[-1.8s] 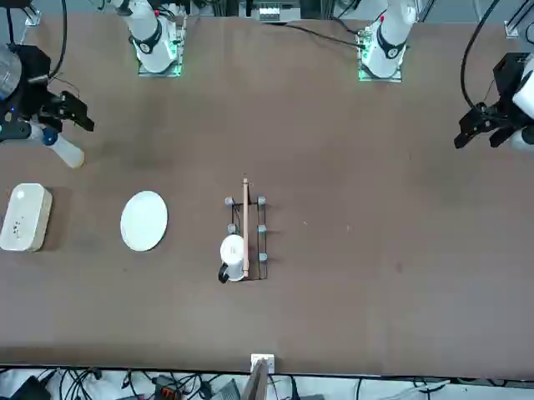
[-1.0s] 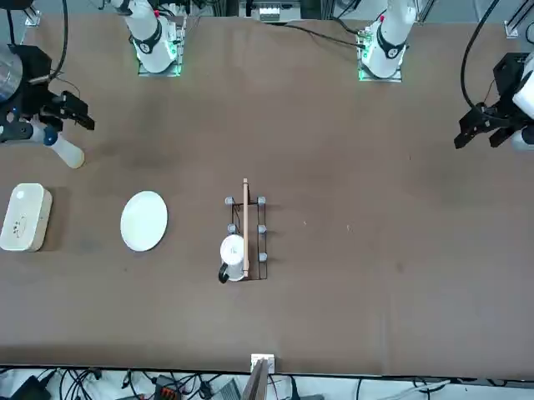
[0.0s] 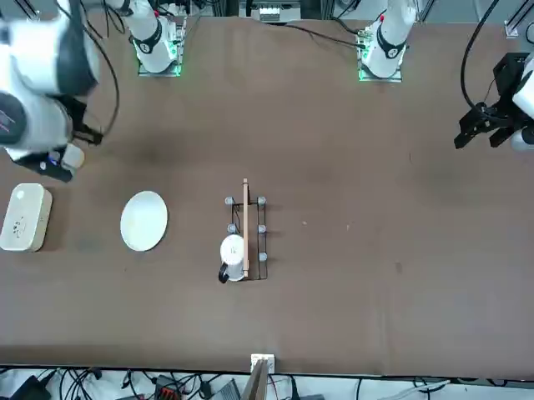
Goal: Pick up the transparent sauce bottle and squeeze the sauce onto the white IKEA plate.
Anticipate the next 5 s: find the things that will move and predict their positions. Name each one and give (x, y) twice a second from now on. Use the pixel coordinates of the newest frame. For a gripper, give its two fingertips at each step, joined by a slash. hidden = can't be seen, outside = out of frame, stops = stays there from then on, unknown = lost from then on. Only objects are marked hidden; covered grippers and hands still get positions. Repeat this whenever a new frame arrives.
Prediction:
transparent sauce bottle with blue cap: (63, 148) (63, 148) (63, 148) (63, 148) (63, 148) (63, 148) (62, 149) (61, 150) (62, 160) (58, 182) (76, 199)
left gripper: (100, 143)/(97, 133) (84, 143)/(88, 131) (68, 143)/(79, 129) (60, 149)/(77, 130) (54, 155)/(72, 131) (51, 157)/(68, 134) (50, 155)/(64, 135) (49, 152)/(60, 137) (50, 162)/(60, 147) (50, 188)/(58, 171) (65, 207)/(70, 188)

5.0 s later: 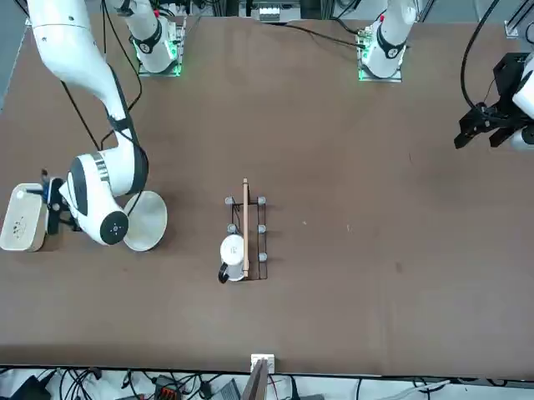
transparent sauce bottle with blue cap: (76, 199) hidden (150, 209) (159, 208) (173, 206) (179, 205) (177, 207) (174, 210) (166, 212) (154, 209) (149, 202)
left gripper: (65, 207)/(70, 188) (94, 218)/(95, 199) (128, 219)/(125, 200) (154, 219)/(149, 200) (169, 217)/(163, 198) (175, 216)/(169, 198) (180, 216)/(172, 198) (178, 218)/(171, 200) (168, 222)/(162, 203) (158, 218)/(150, 201) (154, 211)/(143, 195)

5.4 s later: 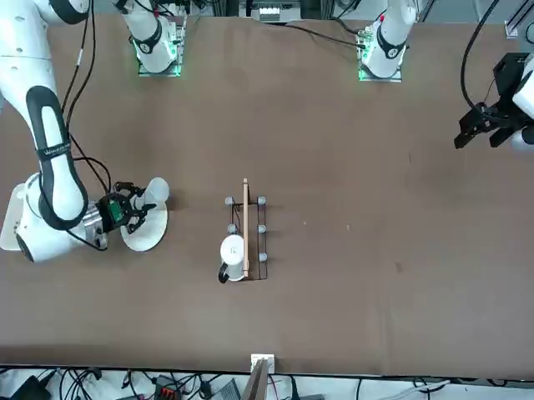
transparent sauce bottle with blue cap: (149, 198) (157, 196) (165, 196) (167, 204) (164, 209) (163, 209) (162, 205) (158, 202) hidden (105, 178) (92, 171)
left gripper: (155, 206)/(143, 190) (164, 203)/(153, 188) (171, 204)/(162, 188) (173, 212)/(166, 195) (169, 218)/(164, 200) (168, 218)/(162, 200) (163, 215)/(156, 197) (144, 209)/(139, 190) (124, 200)/(122, 181) (106, 191)/(107, 173) (83, 178)/(88, 160)

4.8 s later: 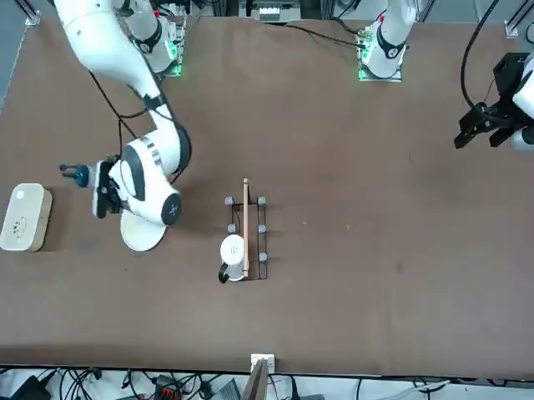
transparent sauce bottle with blue cap: (105, 178) (80, 164) (60, 149) (55, 142) (57, 140) (59, 141) stops
left gripper: (97, 187)/(99, 168) (70, 169)/(77, 152) (49, 153)/(60, 137) (45, 145)/(55, 130) (47, 143)/(57, 128) (49, 147)/(61, 128) (51, 153)/(66, 129) (55, 156)/(69, 131) (70, 172)/(85, 148) (86, 192)/(104, 171) (96, 211)/(116, 196)

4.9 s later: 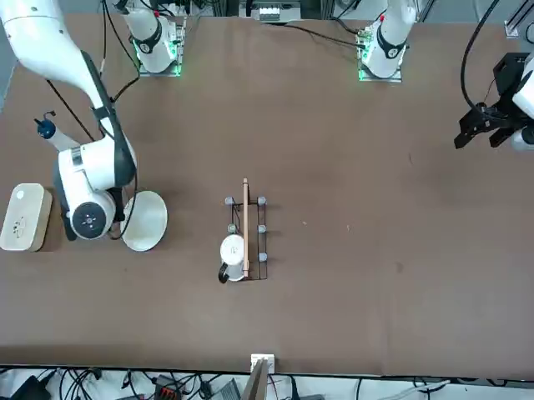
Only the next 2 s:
left gripper: (94, 208)/(114, 192) (103, 221)/(120, 208) (94, 213)/(103, 198) (89, 183)/(92, 173) (86, 168)/(87, 160)

